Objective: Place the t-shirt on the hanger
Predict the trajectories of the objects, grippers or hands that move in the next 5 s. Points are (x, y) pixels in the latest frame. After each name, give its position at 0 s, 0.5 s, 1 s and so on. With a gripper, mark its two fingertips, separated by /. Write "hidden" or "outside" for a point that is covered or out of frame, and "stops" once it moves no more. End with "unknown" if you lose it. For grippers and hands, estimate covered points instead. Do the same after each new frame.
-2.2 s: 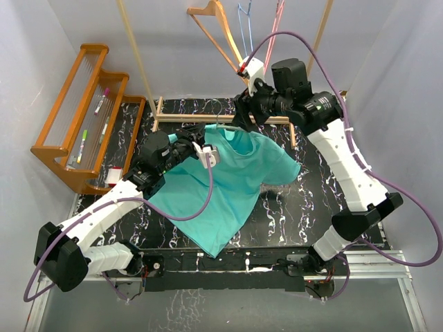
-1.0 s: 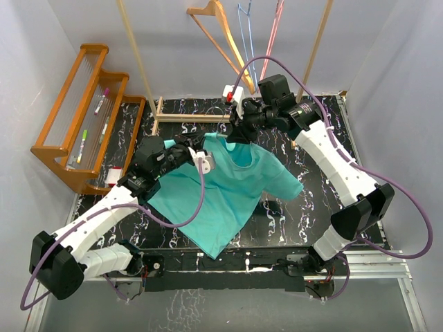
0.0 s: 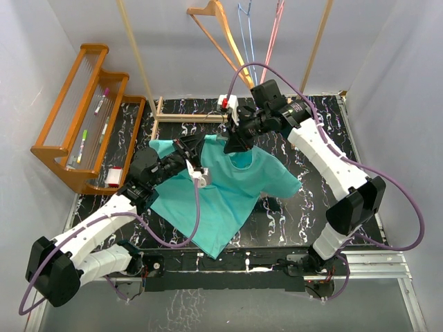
teal t-shirt: (216, 187) (217, 183) (217, 181) (216, 181) (217, 178) (219, 147) (221, 114) (225, 130) (228, 151) (227, 156) (227, 162)
pale green hanger: (212, 139) (222, 133) (226, 131) (226, 131) (226, 125) (229, 98) (234, 68) (230, 89) (226, 113) (225, 122) (224, 129)
robot's left gripper: (207, 133)/(207, 135) (185, 116)/(189, 124) (175, 98)/(185, 114) (169, 109)/(180, 127) (165, 111)/(179, 126) (169, 91)/(184, 107) (168, 87)/(184, 103) (168, 70)/(183, 91) (192, 94)/(195, 119) (197, 113)/(197, 130) (202, 124)/(201, 127)
robot's right gripper: (223, 151)/(224, 149) (230, 145)/(231, 143) (230, 143)/(230, 141) (232, 145)/(232, 144) (235, 142)/(236, 140) (240, 111)/(241, 109) (247, 93)/(249, 91) (242, 110)/(244, 108) (239, 132)/(239, 131) (237, 141)/(238, 139) (237, 142)/(238, 140)

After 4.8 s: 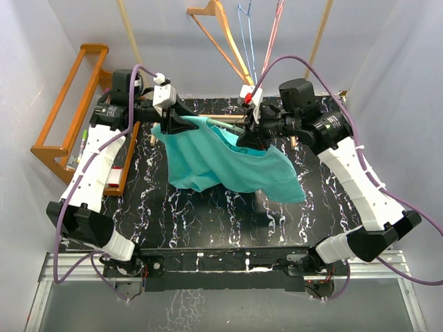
teal t-shirt: (227, 159) (226, 164) (226, 169) (223, 172) (220, 174) (219, 173) (219, 171) (224, 165) (230, 159) (219, 139) (204, 113)
pale green hanger: (224, 127) (224, 133) (224, 139) (226, 142) (228, 145) (230, 143) (230, 139) (227, 127) (223, 113) (215, 86) (203, 58)
robot's left gripper: (201, 119)/(200, 126) (200, 131)/(199, 134) (198, 139)/(197, 142) (197, 142)/(197, 145) (197, 139)/(197, 142) (197, 139)/(197, 143) (197, 133)/(197, 136) (189, 99)/(197, 119) (178, 94)/(192, 116) (153, 69)/(177, 87) (129, 65)/(159, 76)
robot's right gripper: (235, 144)/(235, 142) (232, 149)/(237, 137) (231, 150)/(239, 132) (247, 142)/(258, 120) (255, 177)/(265, 158) (258, 178)/(267, 163) (257, 173)/(258, 170) (256, 156)/(257, 153) (253, 136)/(255, 133) (245, 113)/(247, 111) (231, 87)/(234, 85)

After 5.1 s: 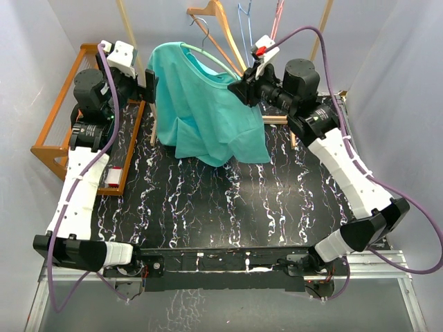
teal t-shirt: (202, 109) (196, 89) (198, 79) (203, 75) (207, 83) (208, 87) (210, 88) (210, 90) (209, 88) (202, 79) (199, 76)
pale green hanger: (201, 54) (195, 31) (198, 19) (206, 13) (204, 25) (204, 28) (205, 27) (205, 28) (206, 25) (202, 13) (200, 11)
robot's left gripper: (127, 65)/(158, 76) (124, 71)/(155, 79) (140, 101)/(164, 107) (161, 101)/(180, 107) (170, 97)/(186, 104) (182, 92)/(197, 101) (193, 104)/(195, 105) (192, 116)/(193, 116) (187, 134)/(193, 139) (162, 108)/(173, 114) (162, 108)/(173, 114)
robot's right gripper: (228, 85)/(231, 83) (217, 62)/(220, 60) (215, 61)/(218, 59) (227, 52)/(231, 50) (226, 61)/(230, 59) (226, 64)/(230, 62) (228, 63)/(232, 61) (228, 64)/(232, 62) (229, 63)/(233, 61) (215, 54)/(218, 52) (212, 57)/(216, 55)

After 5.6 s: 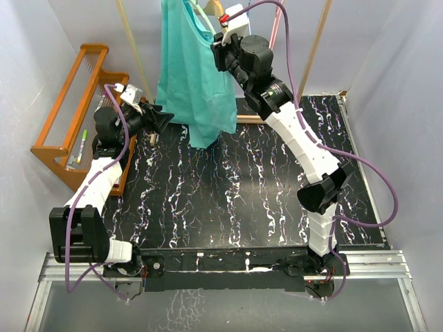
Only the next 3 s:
teal t-shirt: (195, 73) (195, 73) (195, 72) (198, 72) (199, 76) (202, 79) (204, 79)
pale green hanger: (197, 9) (200, 7) (202, 6) (206, 8) (206, 12) (207, 14) (208, 15)
robot's left gripper: (163, 107)/(173, 113) (164, 110)/(174, 116) (165, 111)/(175, 117) (166, 112)/(176, 118) (167, 113)/(177, 119) (166, 115)/(176, 120) (152, 118)/(166, 124)
robot's right gripper: (213, 45)/(216, 43) (212, 43)/(216, 41) (215, 41)/(218, 40) (217, 43)/(220, 42) (211, 53)/(219, 50) (221, 48)/(250, 36) (240, 132)/(264, 127)

